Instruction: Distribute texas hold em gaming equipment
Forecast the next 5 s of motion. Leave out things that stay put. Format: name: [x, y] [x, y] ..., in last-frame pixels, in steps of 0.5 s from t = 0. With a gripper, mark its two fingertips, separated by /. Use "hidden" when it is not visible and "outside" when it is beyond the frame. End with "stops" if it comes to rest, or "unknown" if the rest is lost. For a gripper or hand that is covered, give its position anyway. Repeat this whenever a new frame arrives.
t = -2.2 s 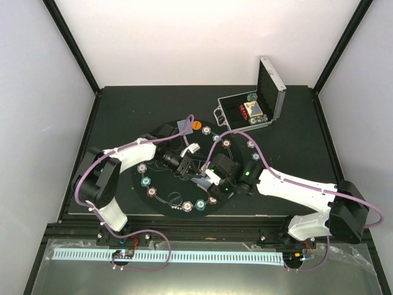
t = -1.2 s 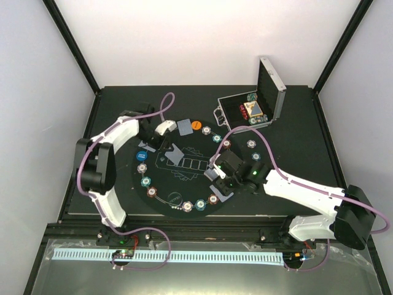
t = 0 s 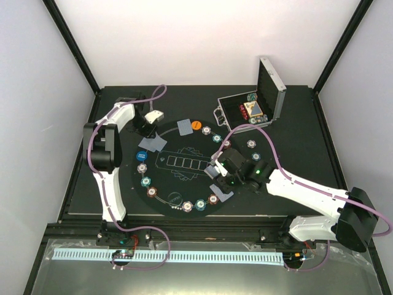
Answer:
blue-backed playing card: [213, 172] [213, 172] [213, 172] [212, 175] [210, 178] [210, 179] [210, 181] [209, 181] [207, 177] [202, 169] [192, 150]
deck of blue-backed cards: [213, 172] [213, 172] [213, 172] [212, 175] [210, 178] [210, 180] [210, 181] [210, 182] [210, 181] [211, 180] [215, 172]
robot's left gripper: [154, 137]/[154, 137] [145, 135]/[152, 138] [137, 121]/[148, 123] [188, 163]/[194, 163] [202, 169]/[206, 169] [206, 177]/[211, 177] [207, 179]/[211, 179] [205, 176]/[209, 177] [205, 174]/[206, 174] [202, 168]/[202, 168] [189, 139]/[189, 139]
robot's right gripper: [215, 182]/[224, 174] [215, 182]/[223, 174] [215, 182]/[224, 174] [214, 184]/[223, 176] [213, 188]/[221, 179] [212, 189]/[220, 180] [213, 190]/[221, 181] [212, 190]/[220, 181] [213, 191]/[220, 182] [213, 190]/[221, 182] [217, 182]/[226, 175]

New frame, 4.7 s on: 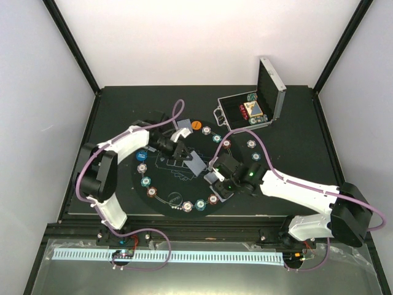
blue-backed playing card: [195, 163] [190, 144] [186, 142] [184, 135] [185, 132] stops
blue-backed playing card: [212, 178] [216, 169] [216, 168] [216, 170] [215, 170] [215, 170] [210, 174] [206, 178] [204, 180] stops
deck of blue-backed cards: [212, 178] [216, 169] [216, 168] [216, 170] [215, 170] [215, 170] [210, 174] [206, 178] [204, 181] stops
robot's left gripper: [192, 159]/[192, 159] [188, 142]/[188, 142] [183, 139]/[183, 139] [183, 131]/[183, 131] [182, 125]/[183, 126] [176, 118]/[182, 124] [187, 139]/[195, 139] [197, 170]/[202, 168] [200, 178]/[204, 176] stops
robot's right gripper: [215, 188]/[223, 180] [217, 179]/[226, 172] [217, 179]/[226, 172] [217, 181]/[226, 174] [216, 181]/[225, 175] [216, 181]/[225, 175] [213, 182]/[221, 174] [208, 189]/[215, 180] stops

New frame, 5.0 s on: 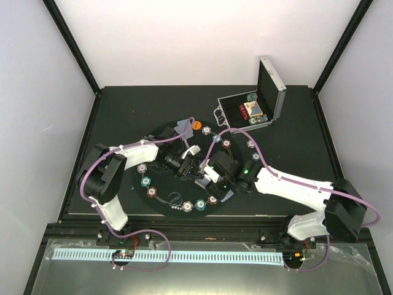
blue-backed playing card: [204, 182] [203, 182] [202, 180] [189, 165] [206, 176] [224, 185] [224, 187] stops
red-suited playing card with blue back: hidden hidden hidden [212, 175] [233, 158] [238, 159] [238, 159] [238, 160] [237, 160] [213, 178] [200, 178]
deck of blue-backed cards: [204, 183] [204, 183] [205, 183] [212, 175] [233, 158] [238, 159] [238, 159] [238, 160] [237, 160] [213, 178] [200, 179]
robot's left gripper: [200, 178]/[203, 177] [199, 177]/[200, 177] [198, 175]/[199, 175] [181, 159]/[181, 159] [202, 169]/[202, 169] [222, 178]/[222, 178] [223, 180]/[223, 180] [219, 180]/[222, 182] [194, 155]/[202, 160] [182, 153]/[196, 158] [180, 161]/[191, 164]
robot's right gripper: [207, 191]/[214, 182] [208, 192]/[215, 183] [209, 192]/[216, 182] [214, 185]/[223, 178] [232, 169]/[243, 165] [237, 170]/[248, 166] [237, 170]/[248, 166] [237, 171]/[248, 167] [235, 172]/[246, 167] [214, 189]/[222, 181] [203, 188]/[210, 179]

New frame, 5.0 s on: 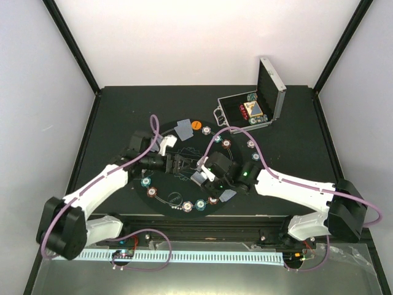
red-suited playing card with blue back: [200, 178] [198, 179] [198, 179] [198, 180] [198, 180] [197, 179] [187, 171] [173, 161] [168, 157] hidden hidden
blue-backed playing card: hidden hidden hidden hidden hidden hidden [205, 179] [212, 171] [215, 166] stops
deck of blue-backed cards: [200, 179] [198, 180] [198, 180] [198, 180] [199, 181] [200, 181] [205, 179] [212, 171] [215, 166] stops
robot's left gripper: [181, 162]/[192, 164] [190, 175]/[198, 177] [193, 177]/[199, 178] [196, 176]/[199, 177] [194, 176]/[197, 176] [195, 174]/[195, 174] [186, 166]/[186, 166] [166, 151]/[166, 151] [168, 149]/[168, 149] [174, 148]/[174, 149] [175, 158]/[176, 160]
robot's right gripper: [202, 188]/[210, 179] [201, 189]/[208, 180] [201, 190]/[208, 180] [201, 190]/[208, 180] [202, 191]/[209, 181] [202, 191]/[210, 182] [205, 190]/[213, 181] [215, 181]/[224, 174] [216, 176]/[226, 169] stops

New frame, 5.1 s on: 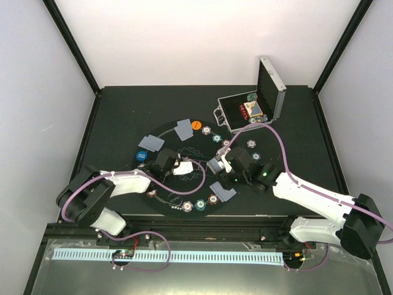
blue-backed playing card: [216, 165] [216, 165] [216, 165] [215, 166] [210, 169] [204, 175] [201, 180] stops
deck of blue-backed cards: [216, 165] [216, 165] [216, 165] [215, 166] [210, 169] [204, 176] [201, 180] [200, 182] stops
robot's left gripper: [174, 160]/[175, 163] [168, 161]/[169, 167] [161, 152]/[166, 167] [157, 150]/[165, 166] [169, 134]/[187, 147] [189, 170]/[199, 172] [193, 178]/[199, 177] [196, 180]/[201, 178] [198, 181]/[201, 180] [198, 181]/[200, 180] [196, 180]/[198, 179]
robot's right gripper: [216, 176]/[225, 169] [215, 176]/[225, 169] [215, 176]/[225, 169] [215, 177]/[224, 170] [212, 179]/[221, 171] [206, 187]/[214, 178] [205, 190]/[212, 180] stops

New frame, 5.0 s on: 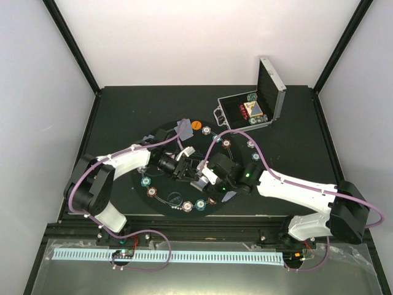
blue-backed playing card: [200, 182] [200, 182] [199, 182] [198, 181] [198, 181] [199, 181] [199, 182] [199, 181] [194, 177] [186, 169] [171, 152]
deck of blue-backed cards: [200, 183] [200, 183] [199, 183] [199, 182] [199, 182] [199, 183] [199, 183] [200, 183] [201, 183] [204, 180] [208, 177]
robot's left gripper: [196, 180]/[198, 179] [195, 180]/[196, 179] [194, 179]/[195, 179] [192, 177]/[193, 177] [192, 178]/[193, 177] [190, 179]/[192, 178] [191, 180]/[193, 179] [192, 178]/[192, 178] [185, 174]/[185, 174] [175, 167]/[175, 167] [164, 151]/[164, 151]
robot's right gripper: [203, 192]/[210, 182] [203, 193]/[210, 183] [203, 193]/[210, 183] [202, 191]/[209, 181] [202, 192]/[208, 182] [203, 192]/[210, 182] [203, 192]/[210, 182] [204, 193]/[211, 183] [205, 192]/[212, 182] [208, 189]/[215, 180] [210, 186]/[218, 177]

